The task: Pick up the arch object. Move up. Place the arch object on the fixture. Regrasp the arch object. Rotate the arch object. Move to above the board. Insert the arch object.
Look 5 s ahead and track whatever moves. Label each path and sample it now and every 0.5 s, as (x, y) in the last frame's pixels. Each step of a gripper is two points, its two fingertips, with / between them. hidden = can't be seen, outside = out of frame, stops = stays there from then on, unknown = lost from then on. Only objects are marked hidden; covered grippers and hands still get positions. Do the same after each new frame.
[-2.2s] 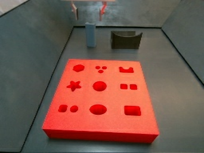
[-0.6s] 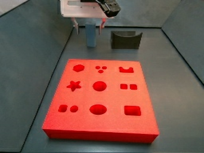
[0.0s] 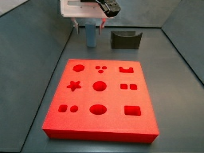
gripper: (99, 35)/(81, 34) (99, 35)/(81, 34) (99, 35)/(81, 34) (99, 35)/(81, 34) (99, 35)/(81, 34) (99, 35)/(81, 34) (94, 34)/(86, 34) stops

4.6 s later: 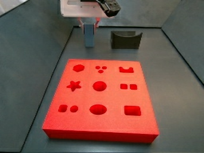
blue arch peg: (89, 35) (89, 35) (89, 35) (89, 35) (89, 35) (89, 35) (89, 33) (89, 28) (89, 21) (89, 13) (88, 5)
gripper: (94, 34)/(86, 34) (94, 34)/(86, 34) (94, 34)/(86, 34) (94, 34)/(86, 34) (94, 34)/(86, 34) (94, 34)/(86, 34) (94, 34)/(86, 34) (95, 27)/(86, 27) (95, 20)/(86, 20) (95, 11)/(85, 12) outside

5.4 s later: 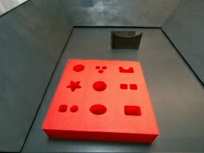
blue arch peg: (87, 1) hidden hidden hidden hidden (112, 10) (118, 25) (121, 38) (124, 48) (129, 54) (133, 53)
gripper: outside outside outside outside outside (124, 2)/(107, 1) (125, 24)/(110, 23) (130, 38)/(115, 38) (133, 50)/(118, 50) (137, 55)/(123, 55) (140, 54)/(127, 54)

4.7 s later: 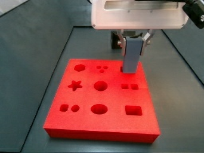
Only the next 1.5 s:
blue arch peg: (132, 55) (134, 52) (132, 56) (132, 59)
red board with shaped holes: (103, 99) (106, 96) (104, 93) (103, 92)
gripper: (139, 55)/(126, 55) (140, 52)/(127, 53) (140, 57)/(127, 56) (138, 60)/(126, 59)

